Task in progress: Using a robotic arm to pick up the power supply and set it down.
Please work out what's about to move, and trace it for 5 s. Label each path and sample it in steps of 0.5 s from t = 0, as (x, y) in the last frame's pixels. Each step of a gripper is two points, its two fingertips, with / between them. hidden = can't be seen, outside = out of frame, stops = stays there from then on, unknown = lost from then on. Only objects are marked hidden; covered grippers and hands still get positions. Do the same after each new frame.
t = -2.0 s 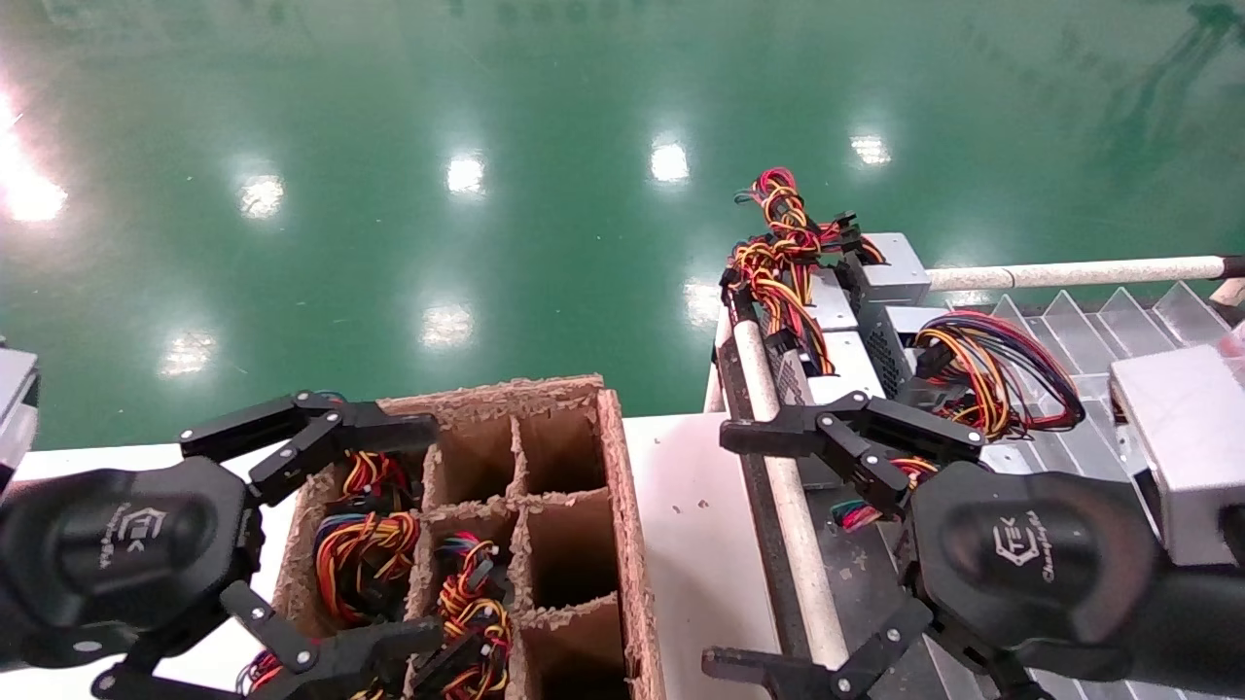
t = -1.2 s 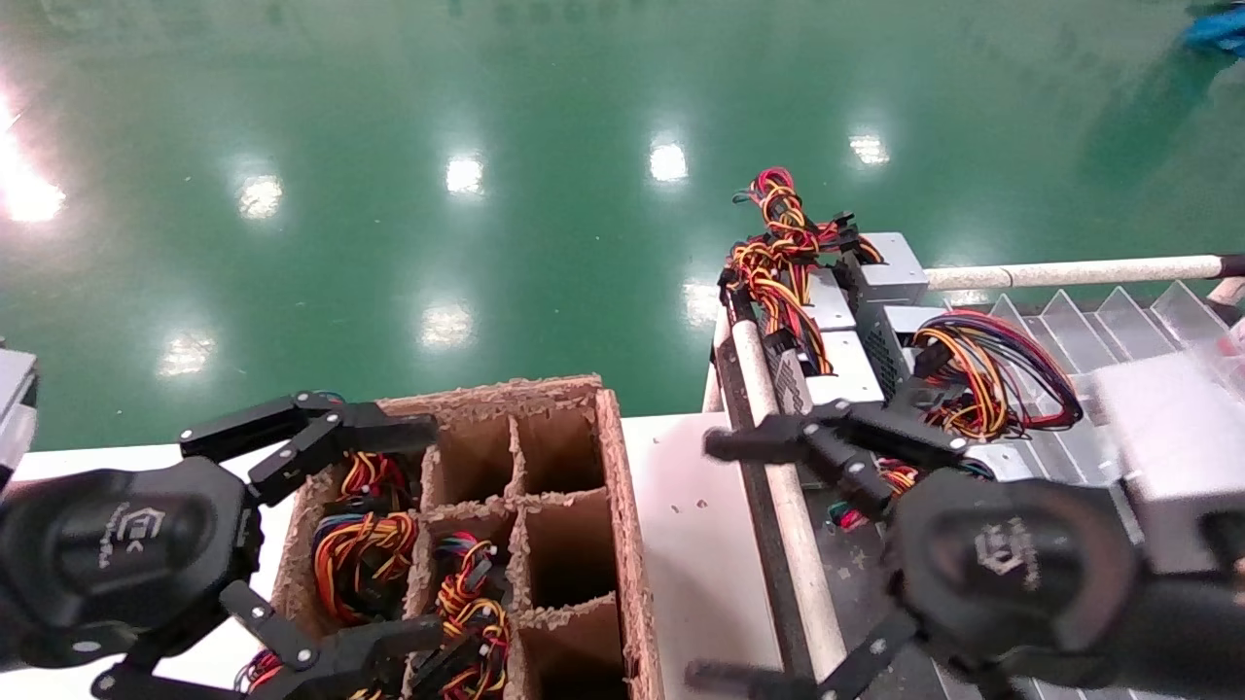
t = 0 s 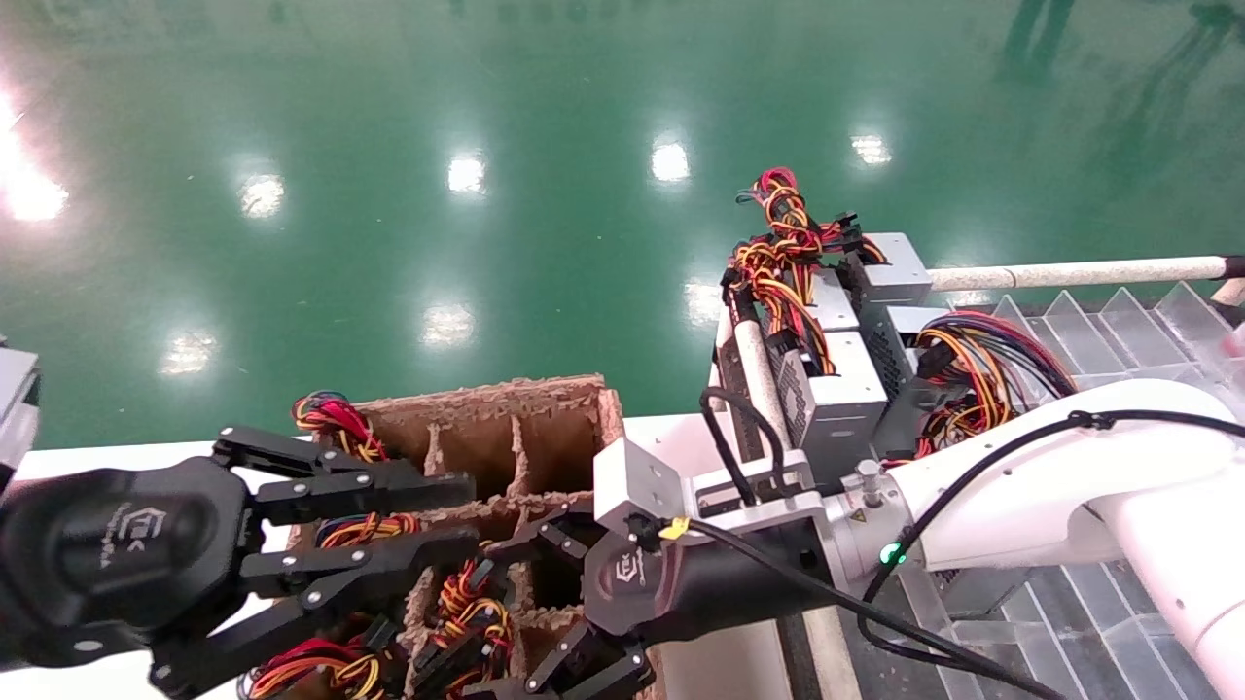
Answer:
power supply with colored cables: (463, 657) (463, 657) (463, 660) (457, 661) (444, 655) (431, 648) (459, 625) (669, 556) (900, 550) (963, 597) (992, 599)
robot's left gripper: (471, 555)/(470, 489) (475, 528)/(475, 512) stops
robot's right gripper: outside/(488, 606) outside/(481, 632) outside/(472, 664) (456, 698)/(458, 678) (437, 698)/(438, 674) outside (467, 658)/(464, 620) (741, 504)/(734, 467) (954, 517)/(950, 488) (1062, 545)/(1060, 522) (1102, 541)/(1103, 522)

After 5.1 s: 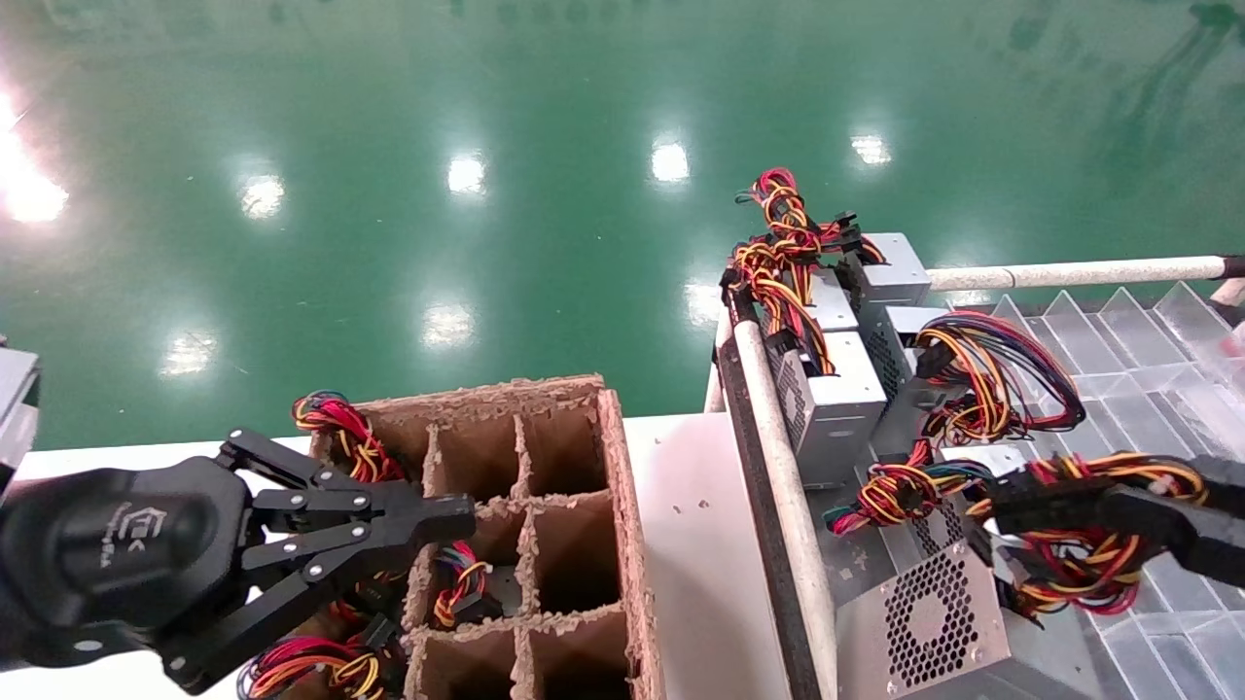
power supply with colored cables: (998, 599) (1030, 599) (973, 576) (899, 503) (869, 444) (867, 462) stops
robot's left gripper: (475, 525)/(475, 515) (475, 525)/(475, 515) (475, 525)/(475, 515) (475, 525)/(475, 515) (475, 525)/(475, 515) (475, 525)/(475, 515) (475, 525)/(475, 515) (475, 525)/(475, 515) (475, 525)/(475, 515) (475, 530)/(475, 511) (470, 562)/(468, 482)
robot's right gripper: (1113, 541)/(1114, 522) (1139, 534)/(1140, 516) (1028, 496)/(1030, 482) (942, 387)/(946, 376) (899, 368)/(903, 358) (897, 391)/(900, 381) (886, 374)/(893, 354) (839, 309)/(859, 254) (786, 369)/(811, 270) (745, 468)/(762, 337) (723, 569)/(731, 412)

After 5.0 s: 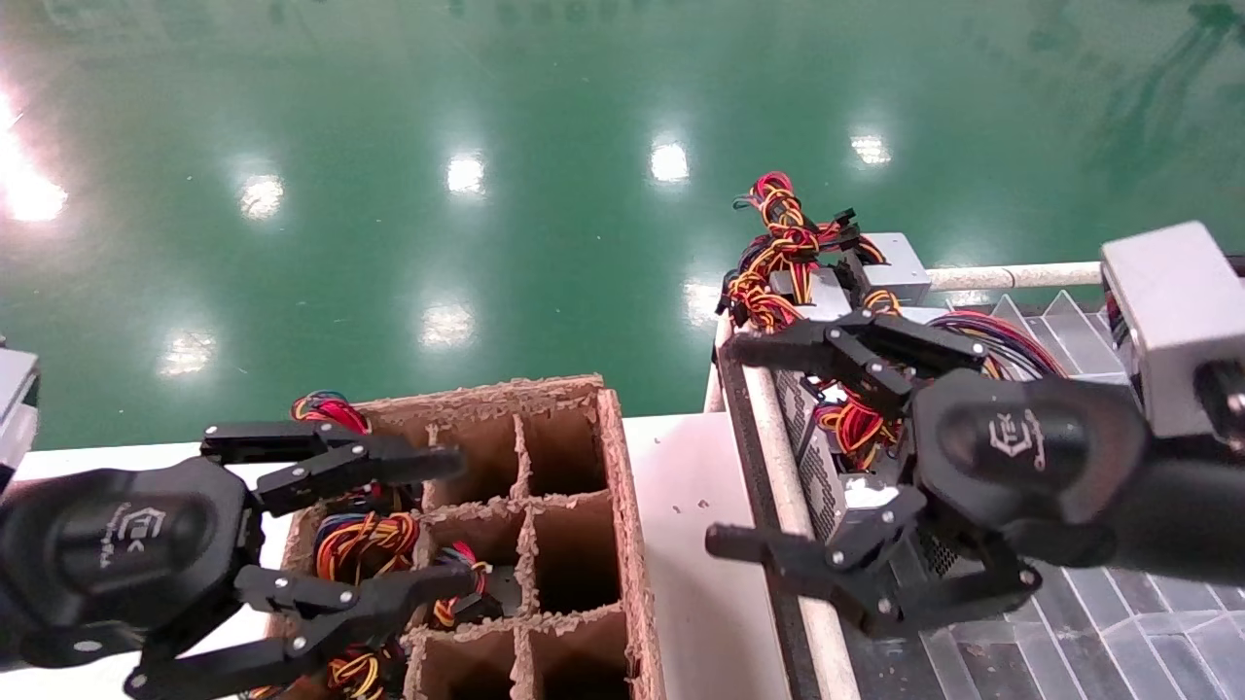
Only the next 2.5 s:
robot's left gripper: (470, 562)/(468, 482) (450, 610)/(450, 448) (436, 631)/(439, 436) stops
robot's right gripper: (723, 569)/(731, 412) (721, 666)/(723, 486) (723, 693)/(724, 507) (722, 687)/(724, 502) stops

